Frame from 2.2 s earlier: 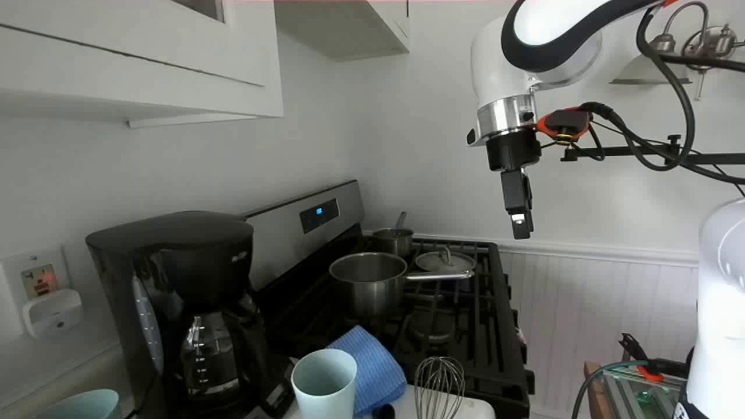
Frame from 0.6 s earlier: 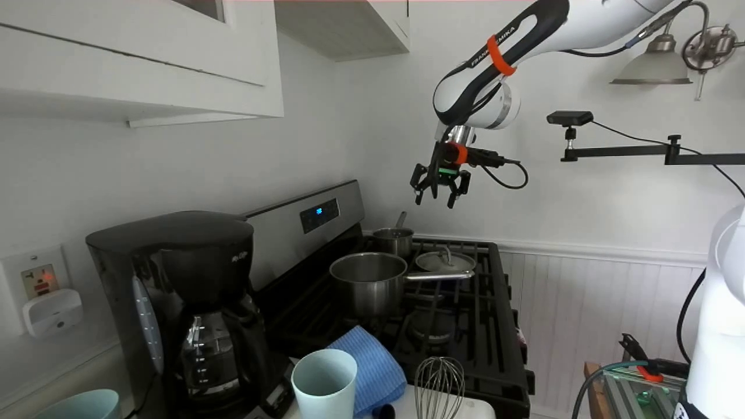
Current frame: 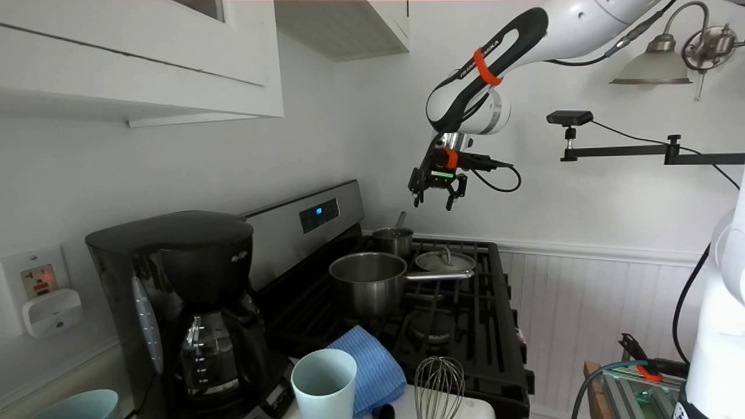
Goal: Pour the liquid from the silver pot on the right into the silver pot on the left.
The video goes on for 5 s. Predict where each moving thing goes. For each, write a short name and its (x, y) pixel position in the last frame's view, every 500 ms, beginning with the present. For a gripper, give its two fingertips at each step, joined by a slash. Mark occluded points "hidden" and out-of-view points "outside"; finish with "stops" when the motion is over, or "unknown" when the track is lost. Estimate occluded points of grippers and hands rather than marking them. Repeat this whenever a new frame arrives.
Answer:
small silver saucepan: (393, 240) (393, 240) (393, 240) (393, 240) (393, 240) (393, 240) (393, 240) (392, 239) (389, 234) (396, 219) (404, 210)
gripper: (448, 210)/(418, 207) (437, 212)/(411, 213) (433, 222)/(409, 224) (429, 226)/(405, 226) (426, 233)/(402, 232) (419, 239)/(404, 237) (414, 241)/(411, 241) (413, 241)/(412, 241) (409, 234)/(407, 234) (412, 216)/(410, 215) (427, 204)/(425, 204)

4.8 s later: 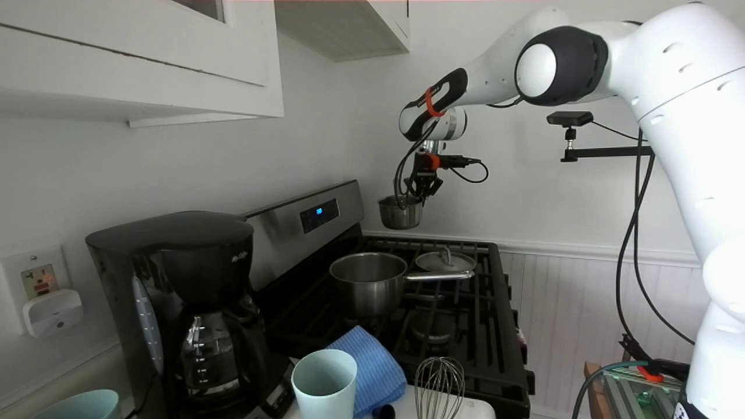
small silver saucepan: (400, 210) (409, 210) (411, 215) (410, 217) (407, 213) (400, 208) (387, 206) (377, 199) (372, 196) (369, 193) (366, 190)
gripper: (422, 207)/(420, 207) (431, 203)/(429, 204) (432, 208)/(430, 209) (432, 211)/(430, 211) (426, 204)/(425, 205) (418, 195)/(416, 196) (404, 193)/(402, 194) (392, 185)/(391, 186) (388, 180)/(386, 182) (386, 179)/(384, 181) (383, 176)/(381, 178)

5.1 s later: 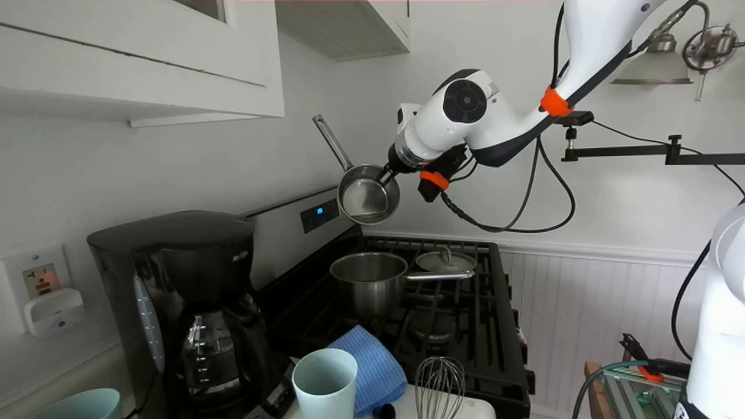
small silver saucepan: (365, 190) (363, 188) (361, 185) (361, 179) (360, 173) (352, 165) (356, 166) (370, 178) (380, 196) (388, 210) (390, 210)
gripper: (382, 176)/(381, 178) (379, 175)/(378, 177) (378, 171)/(376, 173) (377, 166)/(376, 167) (378, 160)/(377, 161) (370, 150)/(368, 152) (372, 150)/(371, 151) (389, 164)/(387, 166) (399, 183)/(398, 184) (409, 202)/(407, 203) (413, 200)/(410, 201)

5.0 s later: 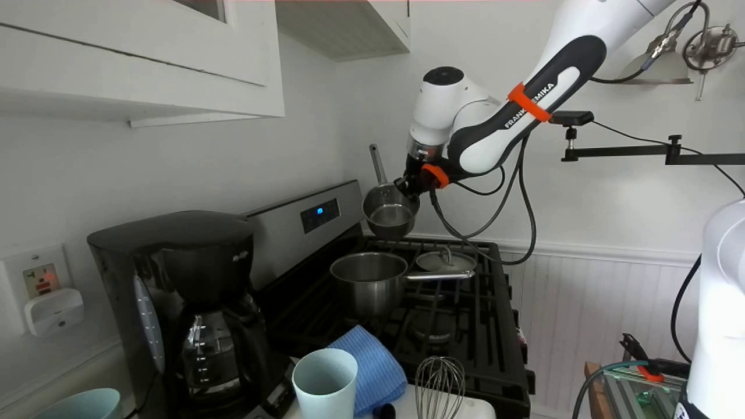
small silver saucepan: (390, 210) (399, 207) (404, 219) (397, 224) (392, 228) (392, 230) (392, 233) (391, 237) stops
gripper: (413, 200)/(410, 201) (422, 198)/(419, 199) (428, 210)/(426, 211) (421, 218)/(419, 219) (415, 226)/(413, 226) (415, 229)/(413, 229) (415, 235)/(414, 235) (412, 239)/(410, 239) (412, 242)/(408, 241) (415, 232)/(400, 228) (420, 207)/(395, 206)

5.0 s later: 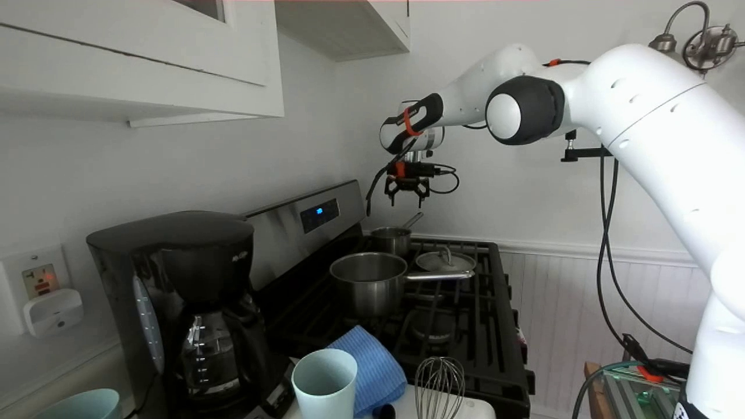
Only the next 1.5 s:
gripper: (420, 207)/(395, 206) (431, 185)/(405, 189) (440, 168)/(414, 172) (440, 157)/(413, 156)

